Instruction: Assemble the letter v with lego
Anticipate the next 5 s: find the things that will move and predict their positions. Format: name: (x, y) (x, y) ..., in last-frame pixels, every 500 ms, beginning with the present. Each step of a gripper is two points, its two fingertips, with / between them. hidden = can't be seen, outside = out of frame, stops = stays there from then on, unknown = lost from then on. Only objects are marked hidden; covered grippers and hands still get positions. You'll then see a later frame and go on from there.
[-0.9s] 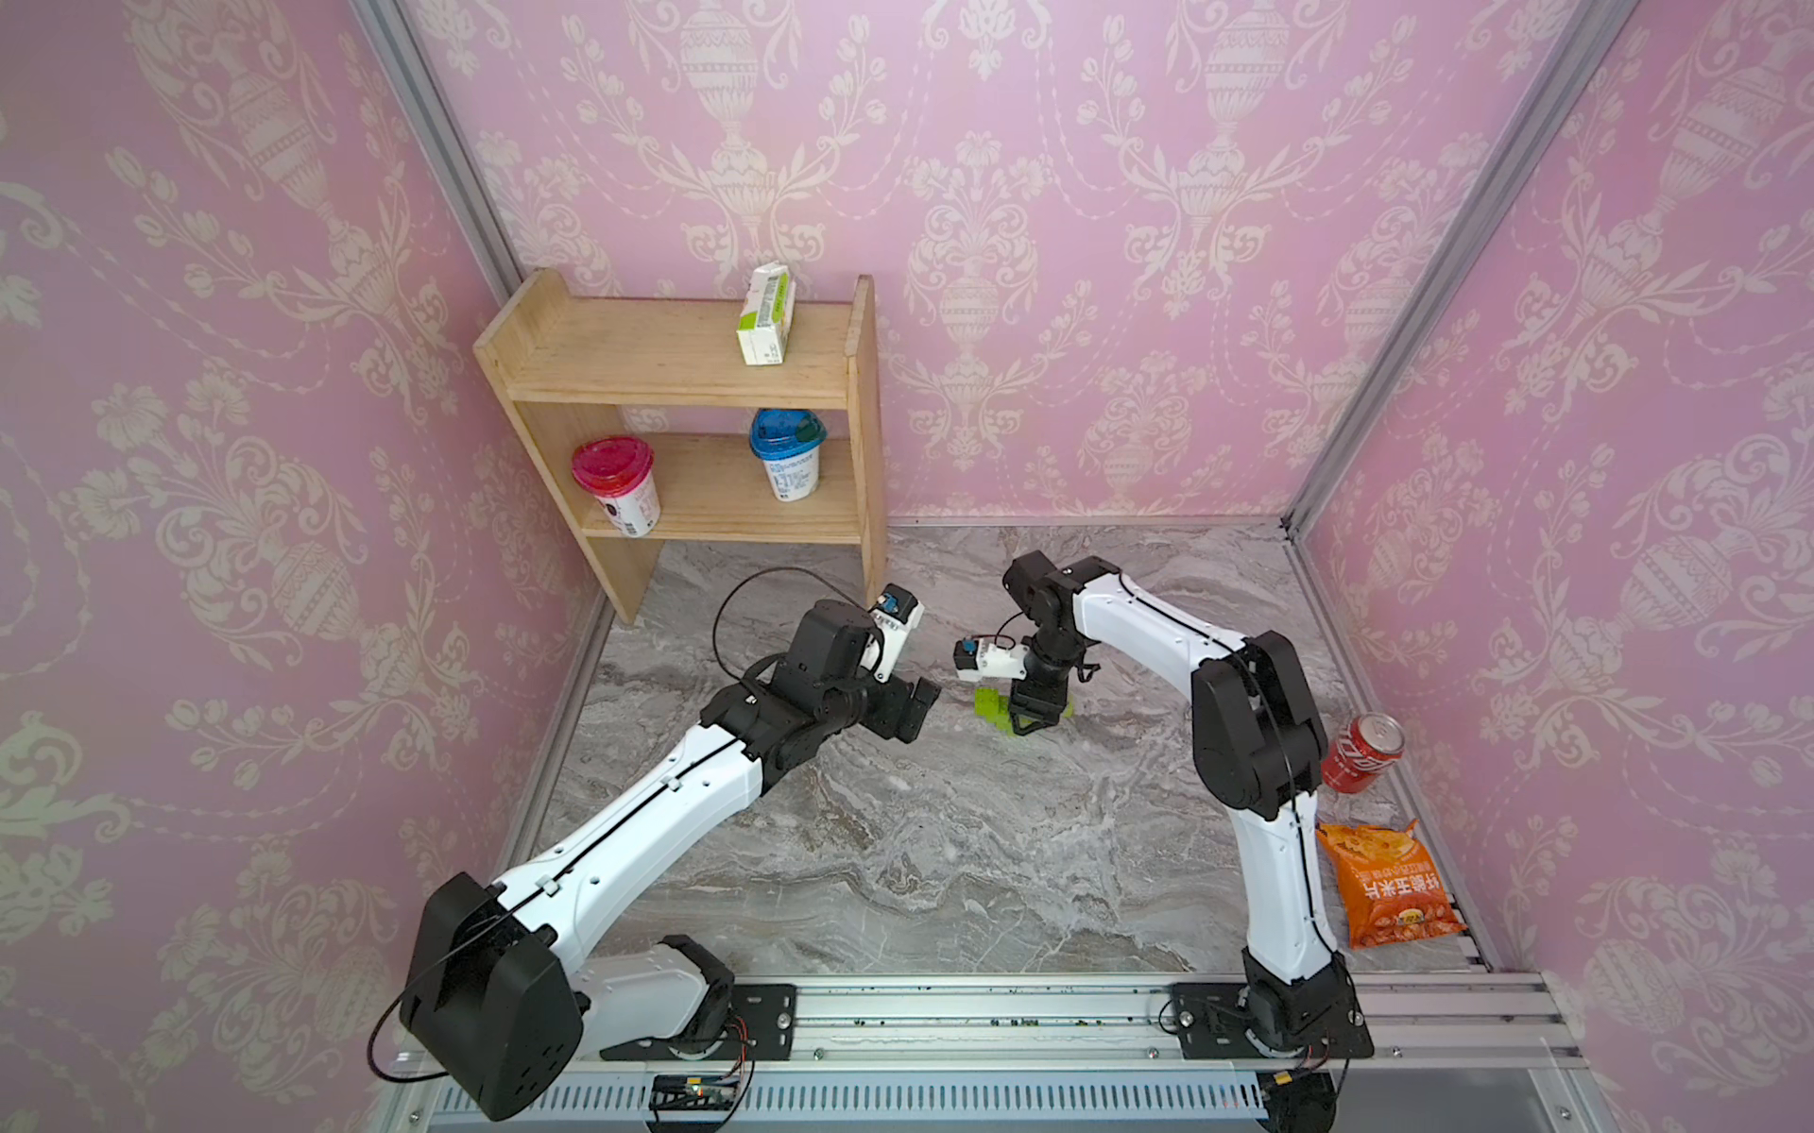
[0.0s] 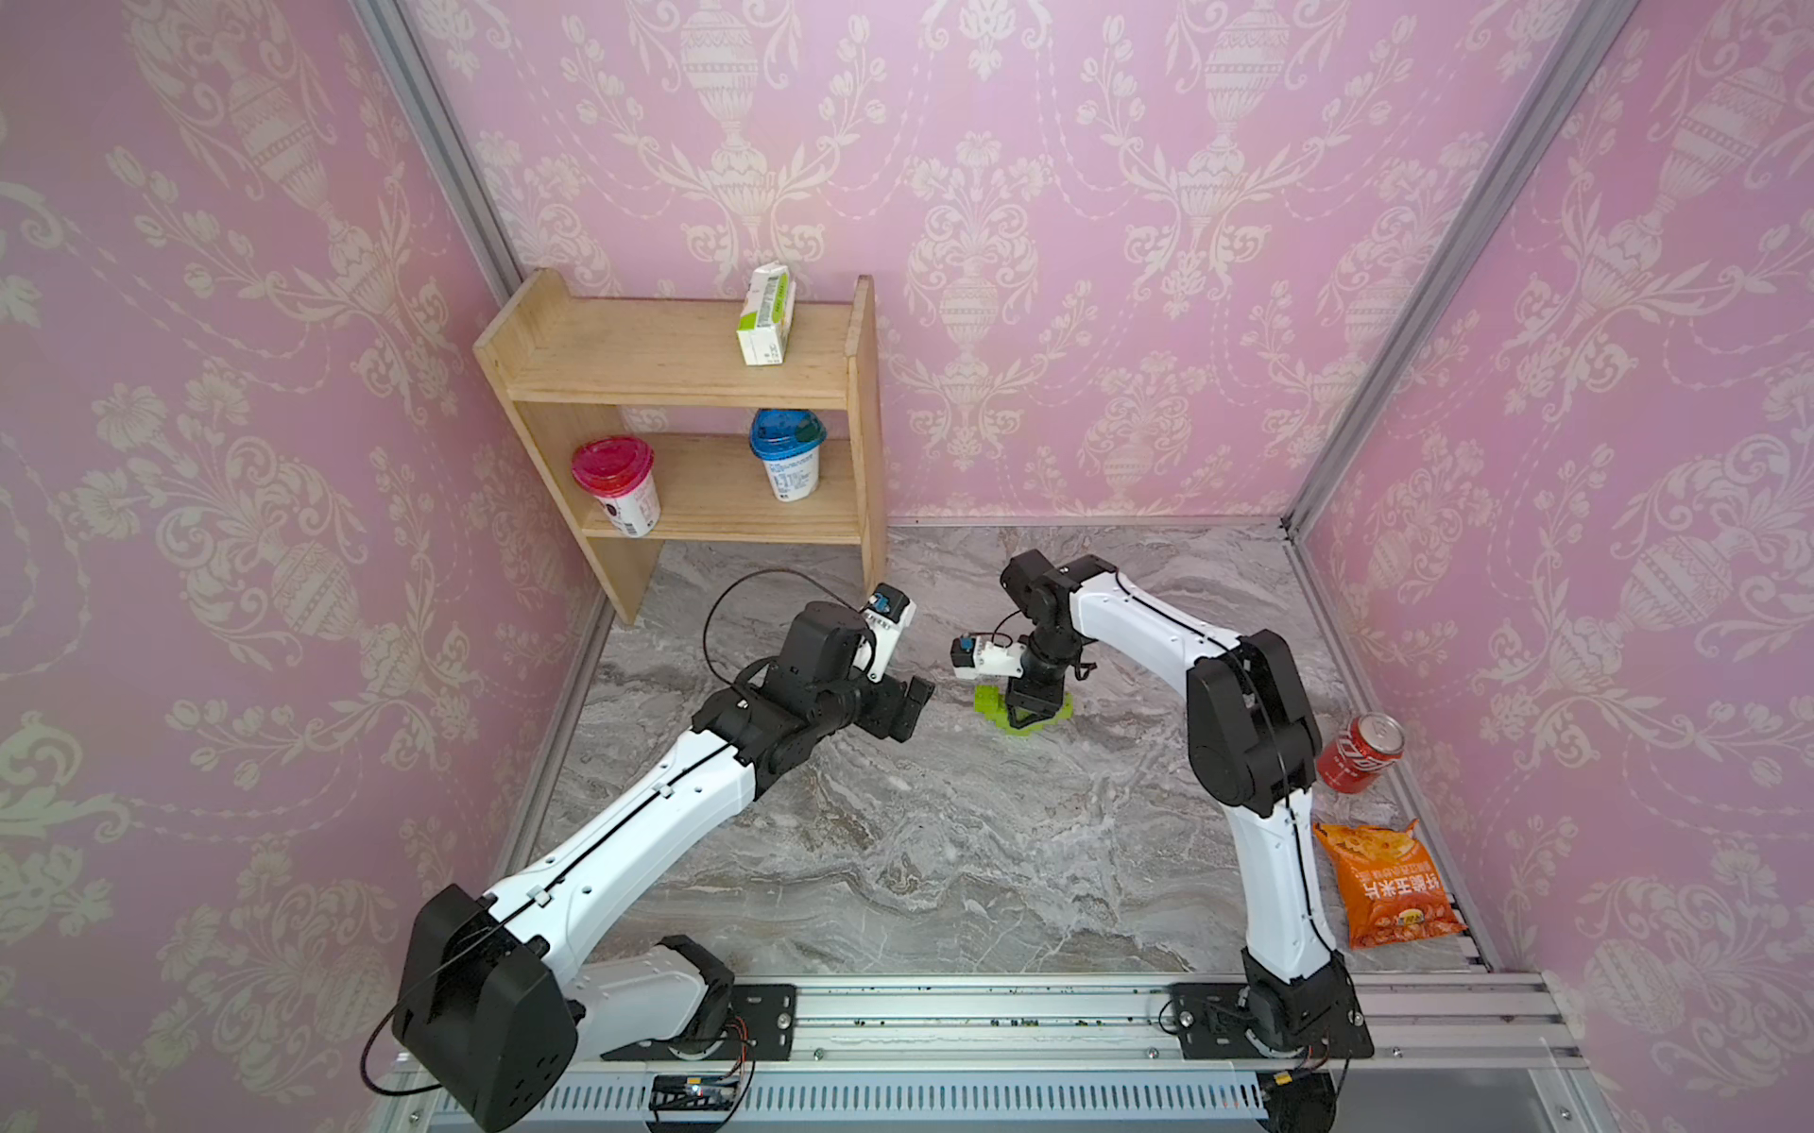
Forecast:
lime green lego V assembly: (1020, 708) (1020, 708) (991, 747) (979, 761) (977, 759) (975, 759) (975, 759) (973, 759) (969, 757) (967, 745) (972, 736)
robot's left gripper: (874, 659)/(931, 690) (871, 659)/(928, 690) (867, 662)/(924, 692) (864, 664)/(922, 694) (865, 663)/(922, 692) (716, 696)/(790, 699) (671, 710)/(741, 700) stops
robot's right gripper: (1015, 726)/(1019, 702) (1014, 726)/(1017, 709) (989, 768)/(989, 753) (975, 782)/(975, 768) (974, 770)/(973, 748) (1067, 692)/(1097, 665) (1120, 712)/(1181, 698) (1035, 779)/(1081, 748) (1013, 777)/(1061, 747) (1015, 734)/(1064, 709) (1152, 702)/(1220, 698)

